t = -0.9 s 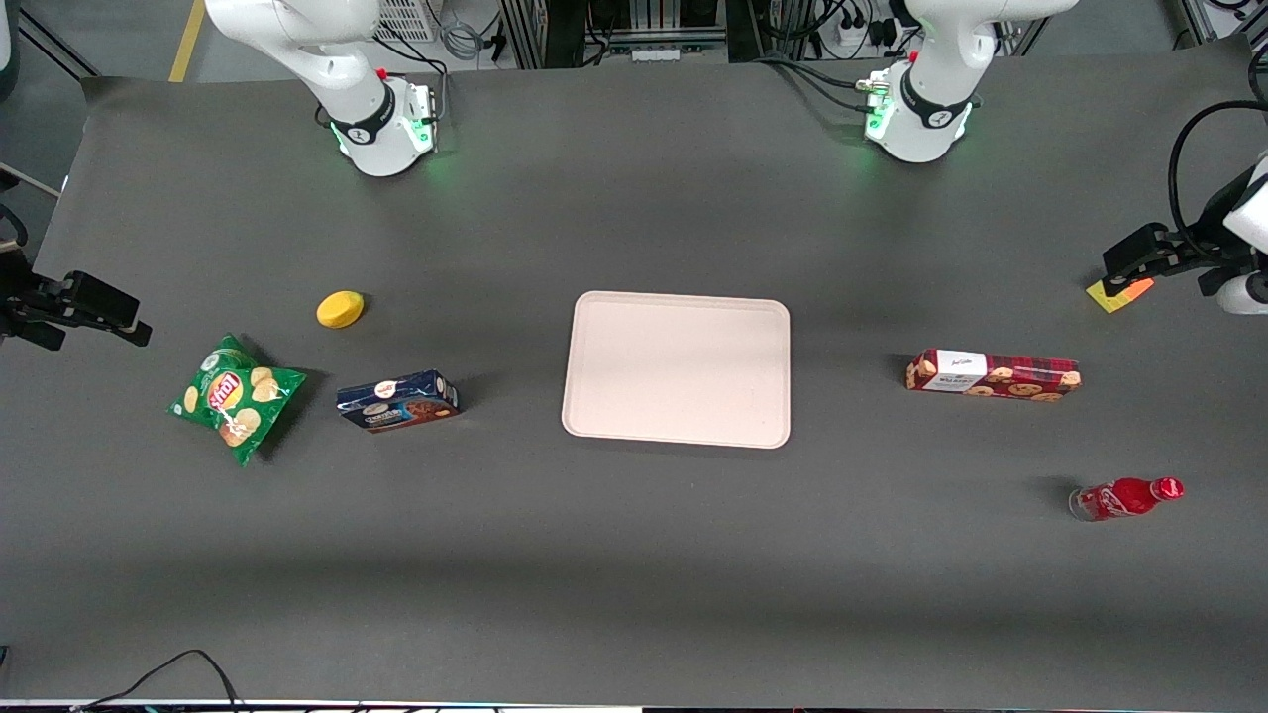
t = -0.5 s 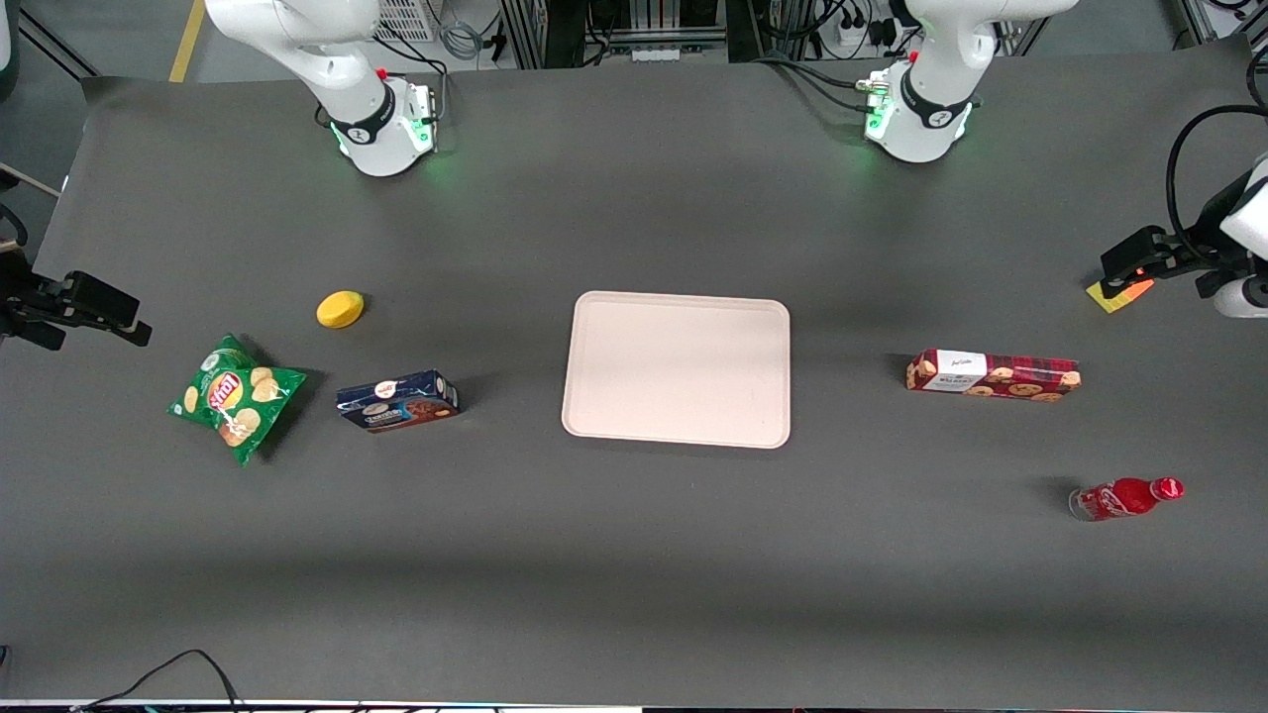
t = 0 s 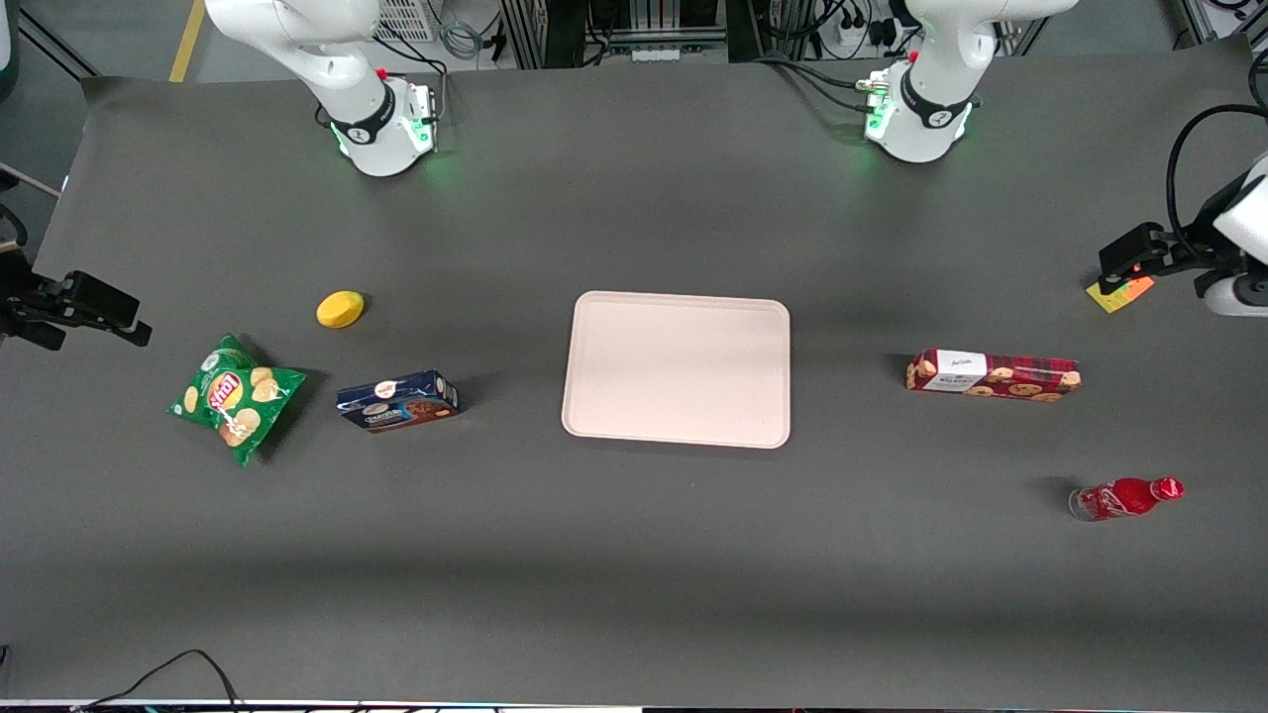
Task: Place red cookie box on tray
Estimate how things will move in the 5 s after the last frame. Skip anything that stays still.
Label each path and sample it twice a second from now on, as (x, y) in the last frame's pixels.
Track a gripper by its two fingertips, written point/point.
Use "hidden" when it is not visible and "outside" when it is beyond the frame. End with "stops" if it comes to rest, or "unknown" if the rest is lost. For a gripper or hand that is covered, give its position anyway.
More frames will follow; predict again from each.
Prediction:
red cookie box: (995, 374) (995, 374) (995, 374) (995, 374) (995, 374) (995, 374) (995, 374) (991, 372) (963, 370) (935, 368) (841, 352)
gripper: (1105, 287)/(1194, 290) (1087, 302)/(1166, 330) (1069, 347)/(1122, 398) (1020, 342)/(1054, 394) (992, 344)/(1020, 392) (979, 340)/(1003, 386) (977, 345)/(997, 384) (982, 361)/(991, 378) (982, 367)/(988, 377) (923, 361)/(931, 370) (837, 333)/(849, 339)

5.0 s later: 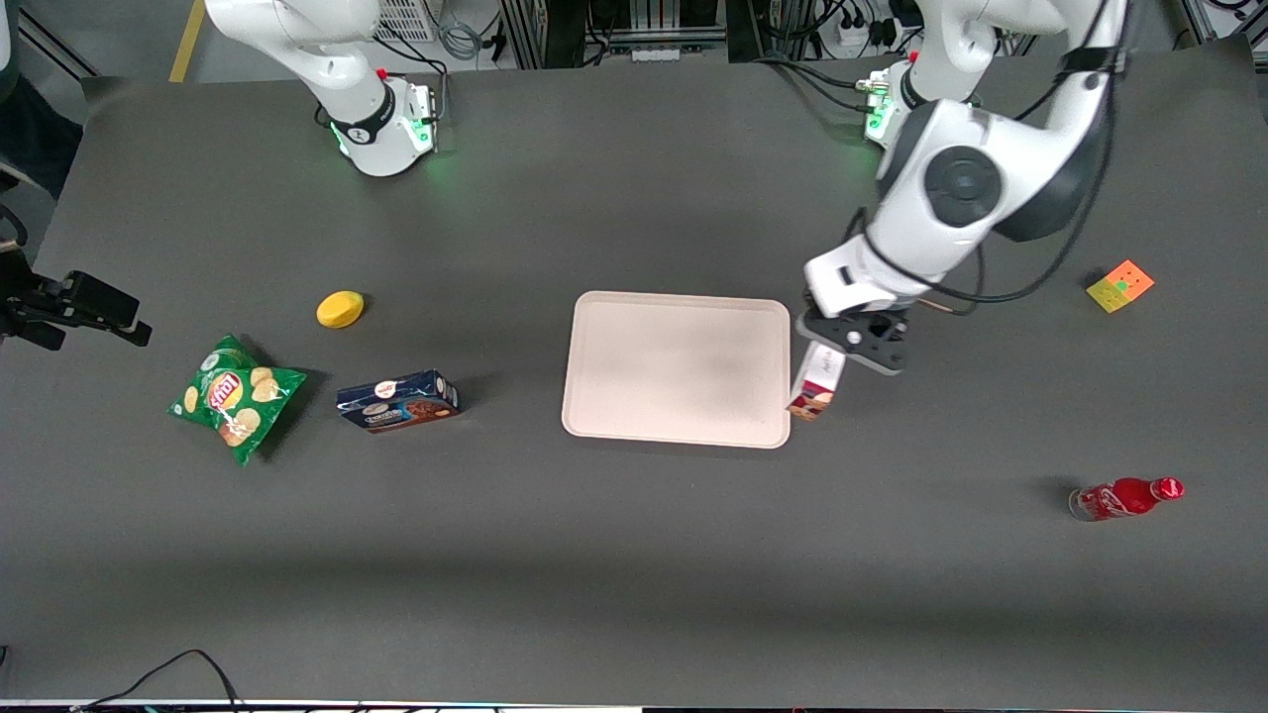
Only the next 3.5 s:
red cookie box: (832, 351) (779, 358) (770, 363) (762, 364) stops
gripper: (829, 332)/(840, 338) (771, 350)/(783, 352) (765, 367)/(776, 368) (754, 364)/(765, 366) (752, 364)/(768, 366) (737, 367)/(792, 374) (843, 371)/(909, 374) (1009, 336)/(1082, 330)

